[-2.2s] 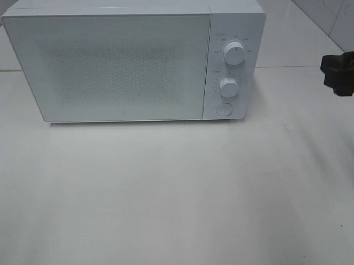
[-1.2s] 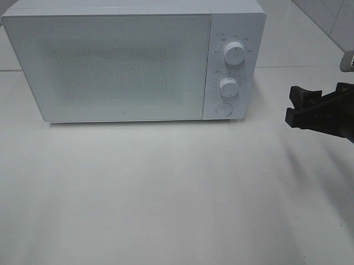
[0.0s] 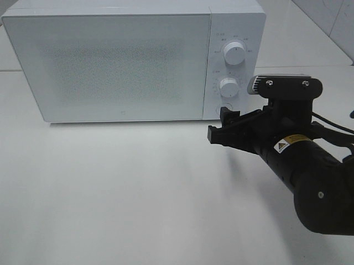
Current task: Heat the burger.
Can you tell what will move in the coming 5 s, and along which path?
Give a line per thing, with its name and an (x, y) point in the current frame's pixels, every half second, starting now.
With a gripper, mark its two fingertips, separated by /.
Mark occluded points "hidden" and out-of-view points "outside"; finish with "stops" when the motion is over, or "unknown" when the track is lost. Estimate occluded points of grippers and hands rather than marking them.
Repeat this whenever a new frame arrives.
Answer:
white microwave door: (113, 68) (113, 68) (113, 68) (113, 68) (113, 68) (113, 68) (113, 68) (113, 68) (113, 68) (109, 80) (78, 109)
right gripper: (222, 112)/(227, 110) (227, 105)/(232, 106) (236, 109)/(238, 113) (234, 117)/(234, 121) (231, 115)/(231, 120) (226, 109)/(226, 113) (223, 107)/(223, 111) stops

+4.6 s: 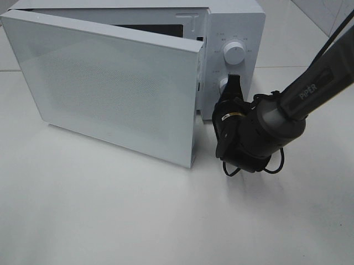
white microwave door: (107, 86) (71, 115) (43, 124) (32, 128) stops
right gripper: (222, 107)/(222, 110) (222, 107)/(222, 110) (225, 107)/(225, 111) (225, 116)/(226, 121) (211, 112)/(215, 115) (191, 123)/(197, 124) (202, 98)/(209, 93) (219, 102)/(210, 77) (209, 113)/(195, 77) (187, 113)/(175, 79) (164, 114)/(156, 81)

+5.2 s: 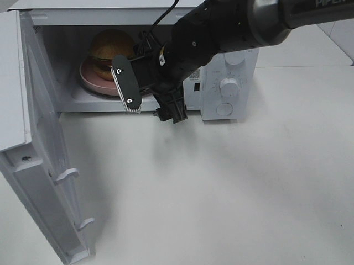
pink plate: (123, 71) (123, 71) (123, 71) (123, 71) (131, 72) (130, 77) (129, 83) (131, 87) (135, 92) (151, 100) (172, 106)
burger: (114, 55) (114, 55) (114, 55) (114, 55) (126, 54) (124, 58) (123, 64) (124, 67) (128, 71) (143, 76) (164, 80)
right gripper: (155, 114)/(148, 81) (150, 111)/(142, 80) (148, 107)/(141, 79) (143, 103)/(140, 83) (142, 96)/(141, 90) (142, 100)/(141, 94) (145, 107)/(144, 101) (151, 112)/(150, 105) (161, 116)/(159, 110) (182, 123)/(180, 116) (205, 133)/(203, 126)

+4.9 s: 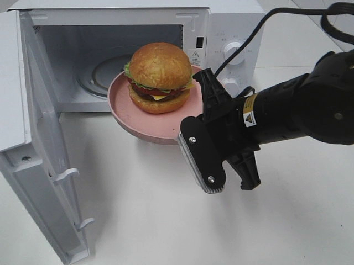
pink plate: (166, 104) (193, 114) (239, 121) (287, 121) (335, 120) hidden hidden hidden hidden hidden hidden
burger: (159, 78) (184, 86) (231, 92) (282, 92) (333, 92) hidden hidden hidden hidden hidden hidden
right gripper: (201, 128)/(200, 121) (221, 153)/(217, 147) outside outside outside outside outside outside outside (347, 197)/(346, 190) (347, 205)/(344, 190)

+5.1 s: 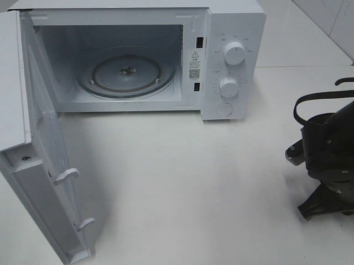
right gripper: (347, 206)/(343, 190) (343, 206)/(347, 187) (344, 192)/(353, 178) (347, 183)/(353, 174) outside outside outside outside outside outside outside

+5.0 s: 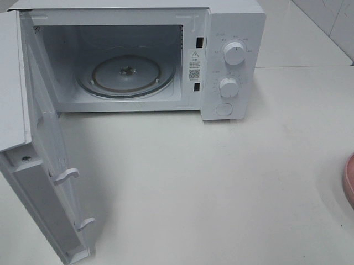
white microwave door: (32, 128) (32, 128) (32, 128) (32, 128) (32, 128) (33, 128) (50, 121) (105, 89) (112, 71) stops
left gripper: outside outside outside outside outside outside outside (60, 88)/(65, 92) (106, 68)/(111, 72) (144, 56)/(150, 58) (168, 57)/(174, 59)

